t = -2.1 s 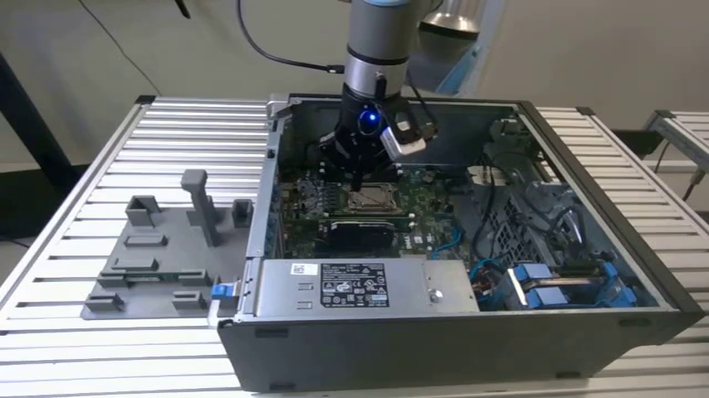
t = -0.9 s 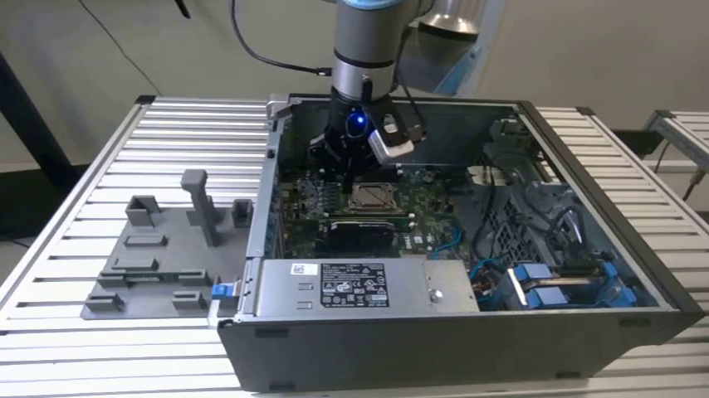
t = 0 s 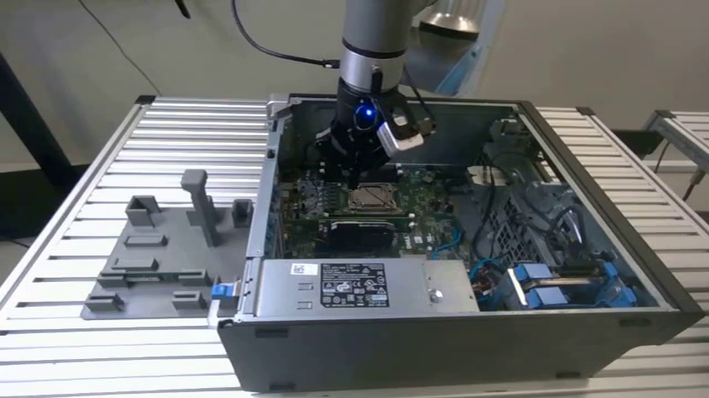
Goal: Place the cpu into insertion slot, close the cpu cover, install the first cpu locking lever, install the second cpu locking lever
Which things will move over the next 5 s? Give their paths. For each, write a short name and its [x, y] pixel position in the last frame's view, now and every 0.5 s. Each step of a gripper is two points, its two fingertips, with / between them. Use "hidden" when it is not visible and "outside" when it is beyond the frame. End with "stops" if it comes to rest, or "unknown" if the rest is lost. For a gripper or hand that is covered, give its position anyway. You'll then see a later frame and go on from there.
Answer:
gripper: [353, 188]/[353, 188] [356, 184]/[356, 184] [358, 185]/[358, 185] [358, 188]/[358, 188] [358, 191]/[357, 191] [356, 196]/[356, 196] [352, 200]/[352, 200] [349, 202]/[349, 202] [347, 204]/[347, 204] stops

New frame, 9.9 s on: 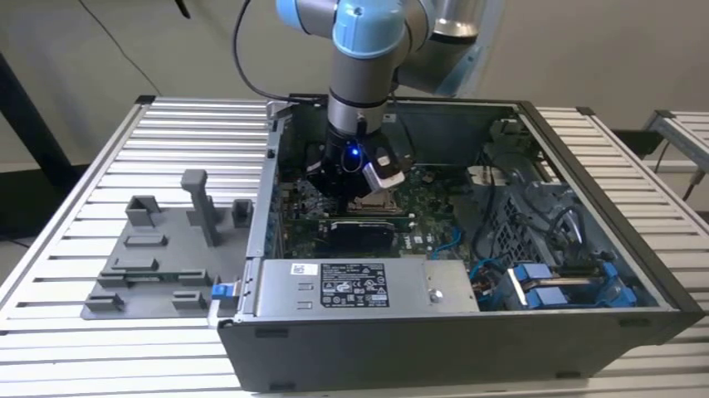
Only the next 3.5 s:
gripper: [342, 214]/[341, 214] [341, 214]/[341, 214] [341, 210]/[341, 210] [342, 201]/[341, 201] [343, 195]/[342, 195] [344, 190]/[343, 190] [345, 179]/[344, 179] [345, 168]/[345, 168]

